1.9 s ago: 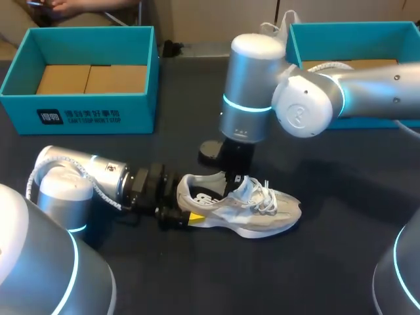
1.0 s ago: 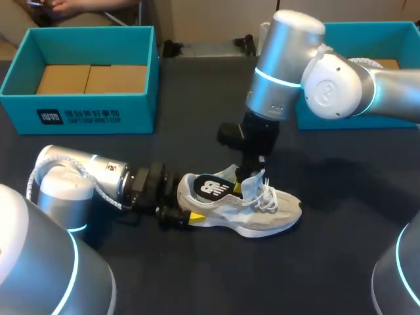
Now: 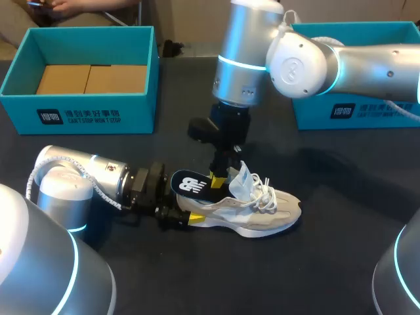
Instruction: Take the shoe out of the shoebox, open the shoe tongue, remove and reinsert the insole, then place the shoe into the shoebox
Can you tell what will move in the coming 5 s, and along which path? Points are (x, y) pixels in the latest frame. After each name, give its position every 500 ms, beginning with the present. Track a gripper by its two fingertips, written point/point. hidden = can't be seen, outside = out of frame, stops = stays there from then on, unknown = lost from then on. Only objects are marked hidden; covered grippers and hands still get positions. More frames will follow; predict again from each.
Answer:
robot's right gripper: (215, 188)/(215, 188) (217, 187)/(213, 181) (215, 180)/(211, 173) (212, 182)/(208, 177) (214, 182)/(209, 179) (212, 180)/(208, 177) (209, 181)/(206, 179) (206, 181)/(205, 180) (204, 184)/(203, 184) (206, 191)/(204, 191) (208, 193)/(206, 193)

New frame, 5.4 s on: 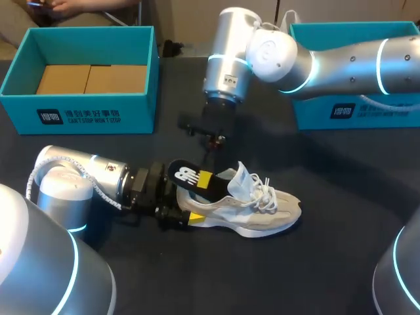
black insole with white logo: (219, 190) (208, 185) (182, 162) (178, 141) (183, 120) (196, 104) (213, 101) (237, 103) (252, 112) (260, 125) (268, 134)
robot's right gripper: (202, 189)/(202, 189) (191, 183)/(191, 183) (160, 157)/(160, 156) (161, 132)/(160, 131) (165, 95)/(164, 95) (178, 99)/(178, 98) (208, 79)/(207, 79) (219, 86)/(219, 86) (239, 88)/(238, 87) (248, 105)/(248, 105) (266, 110)/(266, 110)

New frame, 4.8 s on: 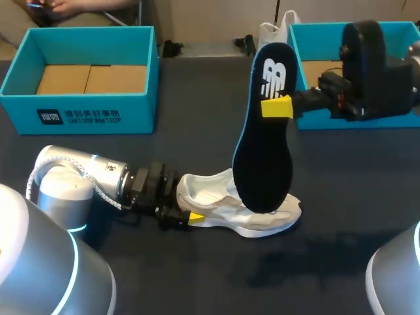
robot's left gripper: (209, 193)/(205, 218) (209, 193)/(205, 218) (208, 192)/(202, 218) (195, 190)/(188, 216) (181, 182)/(173, 211) (181, 184)/(172, 214) (180, 180)/(171, 209) (182, 175)/(174, 203) (181, 175)/(174, 204) (198, 155)/(190, 185) (219, 160)/(213, 188)
robot's right gripper: (262, 110)/(261, 109) (269, 113)/(269, 113) stops

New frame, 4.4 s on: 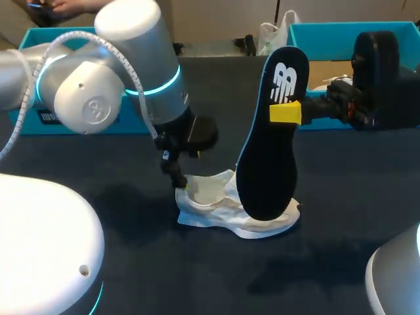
beige and white sneaker: (236, 206) (236, 206) (236, 206) (236, 206) (236, 205) (228, 201) (220, 196) (213, 198) (210, 207) (217, 213) (225, 216)
robot's left gripper: (194, 159)/(186, 188) (217, 158)/(211, 187) (221, 172)/(218, 190) (221, 179)/(219, 191) (220, 188)/(220, 189) (225, 176)/(224, 177) (220, 167)/(218, 169) (214, 169)/(212, 170) (221, 182)/(219, 183) (229, 193)/(227, 193) (242, 196)/(234, 197)

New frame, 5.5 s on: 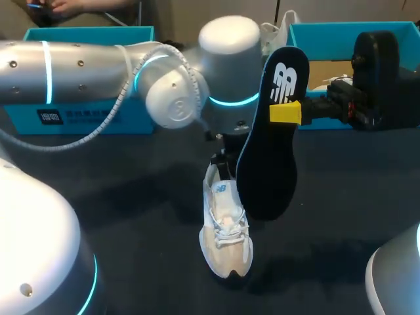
black insole with white logo: (271, 137) (271, 137) (271, 137) (271, 137) (271, 137) (282, 123) (297, 105) (301, 106) (290, 111) (279, 109) (269, 106)
robot's left gripper: (261, 183)/(232, 188) (263, 145)/(228, 159) (246, 116)/(216, 138) (234, 96)/(218, 123) (234, 85)/(230, 115) stops
robot's right gripper: (269, 114)/(269, 114) (269, 114)/(269, 114) (269, 114)/(269, 114) (269, 114)/(269, 114) (269, 114)/(269, 114) (294, 94)/(294, 94) (302, 66)/(301, 66) (290, 74)/(290, 75) (276, 79)/(276, 80) (268, 82)/(267, 83) (260, 79)/(259, 80)

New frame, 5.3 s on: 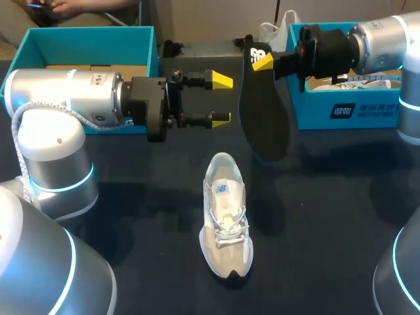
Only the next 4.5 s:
black insole with white logo: (262, 104) (262, 106) (262, 106) (262, 106) (262, 106) (263, 106) (263, 105) (252, 108) (239, 112) (225, 116)
robot's left gripper: (232, 86)/(230, 117) (228, 82)/(228, 114) (249, 79)/(248, 110) (261, 88)/(260, 103) (260, 89)/(258, 98) (259, 89)/(258, 95) (260, 90)/(259, 95) (261, 94)/(260, 96) (249, 98)/(248, 100) (219, 110)/(219, 113)
robot's right gripper: (253, 70)/(253, 71) (253, 72)/(253, 73) (254, 72)/(254, 73) (254, 72)/(254, 73) (254, 72)/(254, 73) (254, 72)/(254, 73) (254, 72)/(254, 73) (254, 72)/(254, 73) (265, 62)/(262, 84) (280, 61)/(275, 93)

